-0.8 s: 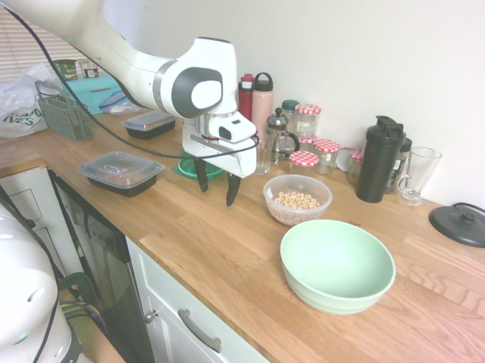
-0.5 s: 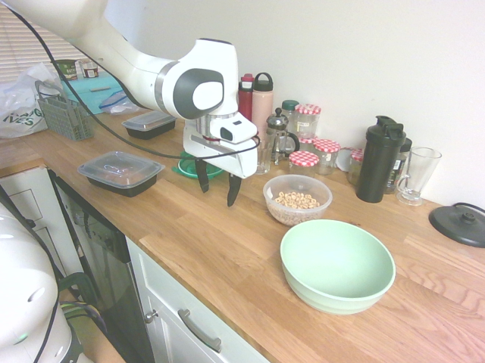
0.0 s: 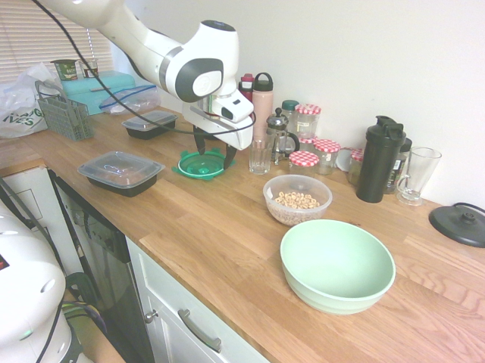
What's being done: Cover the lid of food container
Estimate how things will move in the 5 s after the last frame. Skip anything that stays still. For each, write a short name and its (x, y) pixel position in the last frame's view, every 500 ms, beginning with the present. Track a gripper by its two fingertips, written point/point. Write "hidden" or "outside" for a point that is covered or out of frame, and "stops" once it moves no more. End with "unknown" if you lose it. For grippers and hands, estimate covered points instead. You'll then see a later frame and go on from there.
green plastic lid: (202, 165) (202, 165) (202, 165) (202, 165) (202, 165) (201, 165) (200, 164) (197, 155) (198, 136) (266, 124) (320, 130)
robot gripper: (202, 154)/(225, 169) (208, 156)/(229, 173) (212, 156)/(230, 177) (206, 155)/(222, 177) (199, 155)/(214, 177) (200, 160)/(212, 177) (205, 165)/(211, 175) (208, 159)/(211, 165) (211, 127)/(217, 134) (272, 101)/(283, 105) (316, 104)/(331, 104)

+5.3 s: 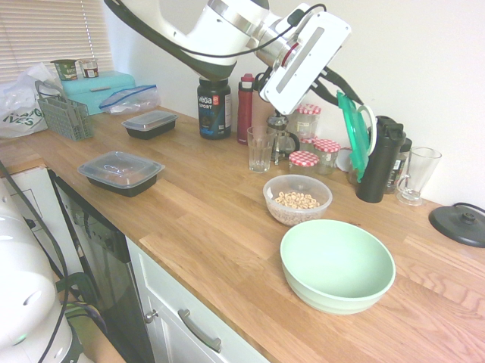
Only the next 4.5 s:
green plastic lid: (355, 135) (350, 145) (335, 168) (323, 175) (314, 177) (313, 174) (313, 169) (309, 169) (300, 172) (289, 176)
clear round container with cereal: (297, 200) (297, 200) (297, 200) (295, 199) (293, 199) (292, 199) (291, 198) (289, 197) (286, 197) (283, 197)
robot gripper: (345, 108)/(362, 104) (332, 117)/(354, 114) (322, 140)/(341, 139) (311, 147)/(329, 146) (300, 148)/(318, 148) (299, 146)/(317, 146) (300, 142)/(318, 142) (296, 142)/(314, 142) (282, 151)/(300, 146) (264, 163)/(283, 152)

